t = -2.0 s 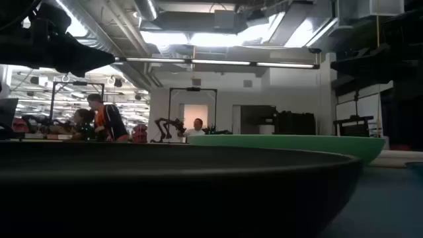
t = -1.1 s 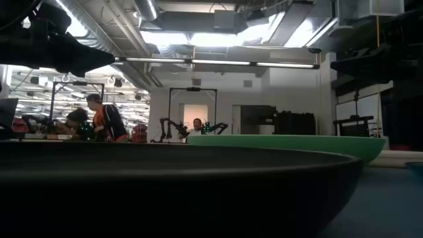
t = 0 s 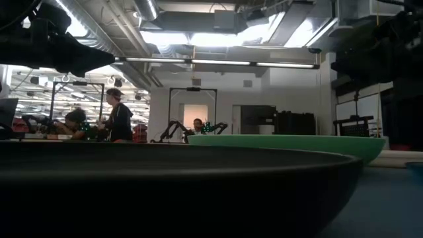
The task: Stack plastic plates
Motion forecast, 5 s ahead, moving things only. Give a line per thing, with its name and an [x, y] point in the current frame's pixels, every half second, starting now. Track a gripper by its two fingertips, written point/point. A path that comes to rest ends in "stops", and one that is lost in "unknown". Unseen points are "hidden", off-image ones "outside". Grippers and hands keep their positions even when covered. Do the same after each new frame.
opaque green plastic plate: [286, 151] [286, 151] [286, 151] [286, 151] [286, 151] [286, 151] [286, 151] [286, 151] [288, 150] [288, 150] [275, 141]
robot's right gripper: [338, 62]/[334, 66] [335, 52]/[331, 59] [337, 35]/[329, 52] [324, 29]/[319, 45] [295, 63]/[298, 74] [282, 96]/[287, 104] [283, 128]/[289, 135] [288, 148]/[295, 154] [290, 155]/[293, 158] stops

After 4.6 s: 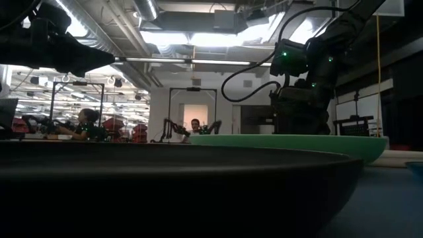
opaque green plastic plate: [288, 150] [273, 140] [257, 130] [252, 131] [250, 134] [248, 137] [248, 138] [249, 139] [251, 144] stops
robot's left gripper: [115, 59]/[113, 57] [115, 59]/[113, 57] [115, 59]/[113, 57] [115, 59]/[113, 57] [115, 59]/[113, 57] [115, 59]/[113, 57] [115, 59]/[113, 57] [115, 59]/[113, 57] [115, 59]/[113, 57] [115, 45]/[114, 41] [123, 28]/[121, 24]
robot's right gripper: [289, 154]/[292, 157] [289, 155]/[290, 155] [264, 126]/[264, 126] [253, 95]/[253, 95] [268, 107]/[268, 107] [268, 132]/[268, 132] [269, 136]/[269, 136] [270, 136]/[272, 137] [272, 137]/[275, 138] [276, 133]/[279, 134] [277, 97]/[280, 99]

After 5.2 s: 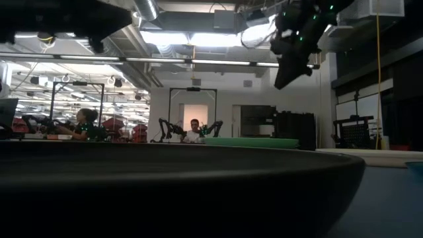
dark grey plastic plate: [152, 193] [152, 193] [152, 193] [152, 193] [152, 193] [148, 172] [143, 150] [145, 190] [147, 169] [190, 136] [235, 112]
robot's left gripper: [135, 19]/[134, 14] [184, 12]/[184, 7] [203, 53]/[204, 47] [181, 104]/[180, 98] [145, 121]/[143, 115] [137, 131]/[136, 126] [127, 170]/[126, 167] [127, 169]/[127, 168] [142, 148]/[142, 147] [187, 128]/[188, 127] [211, 120]/[212, 119]
robot's right gripper: [277, 85]/[280, 87] [298, 72]/[299, 75] [315, 80]/[315, 83] [310, 79]/[311, 82] stops

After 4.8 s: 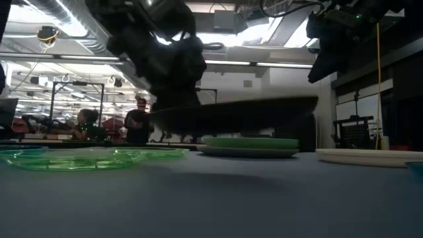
dark grey plastic plate: [234, 117] [236, 105] [237, 92] [239, 90] [243, 123] [251, 132] [251, 138] hidden hidden hidden hidden
robot's left gripper: [206, 123]/[206, 122] [214, 112]/[215, 112] [218, 91]/[218, 90] [214, 97]/[214, 97] [215, 127]/[216, 127] [221, 134]/[222, 134] [219, 137]/[219, 137] [218, 137]/[221, 136] [220, 135]/[223, 134] [223, 118]/[225, 116] [220, 76]/[222, 74]

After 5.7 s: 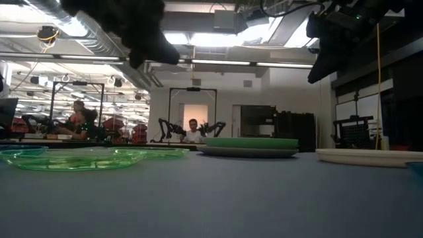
beige plastic plate: [377, 158] [377, 158] [377, 158] [377, 158] [377, 158] [377, 158] [375, 158] [373, 158] [374, 157] [374, 148] [344, 131]
robot's left gripper: [177, 63]/[178, 59] [168, 67]/[168, 64] stops
robot's right gripper: [310, 79]/[311, 82] [310, 86]/[310, 88] [313, 116]/[313, 117] [324, 138]/[321, 139] [324, 148]/[321, 149] [330, 159]/[326, 160] [329, 160]/[327, 160] [333, 161]/[333, 161] [338, 157]/[338, 157] [337, 146]/[337, 146] [324, 122]/[324, 122]

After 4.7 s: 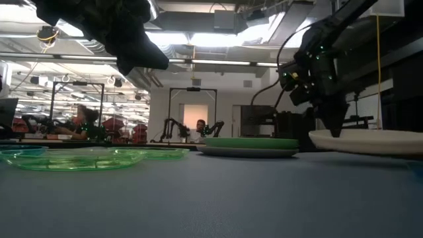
beige plastic plate: [373, 142] [325, 123] [277, 104] [251, 97] [247, 115] [248, 132] [249, 133] [250, 134] [251, 136] hidden hidden
robot's left gripper: [168, 67]/[168, 63] [168, 67]/[168, 63] [168, 67]/[168, 63] [168, 67]/[168, 64] [168, 67]/[168, 64] [168, 67]/[168, 64] [168, 67]/[168, 64] [168, 67]/[168, 64] [168, 67]/[168, 64] [168, 68]/[169, 65] [171, 77]/[173, 75]
robot's right gripper: [335, 138]/[335, 138] [310, 111]/[310, 111] [274, 96]/[274, 96] [259, 90]/[259, 90] [260, 112]/[260, 112] [261, 129]/[261, 129] [262, 130]/[262, 130] [262, 130]/[262, 130] [261, 129]/[263, 130] [261, 129]/[263, 130] [255, 107]/[256, 108]

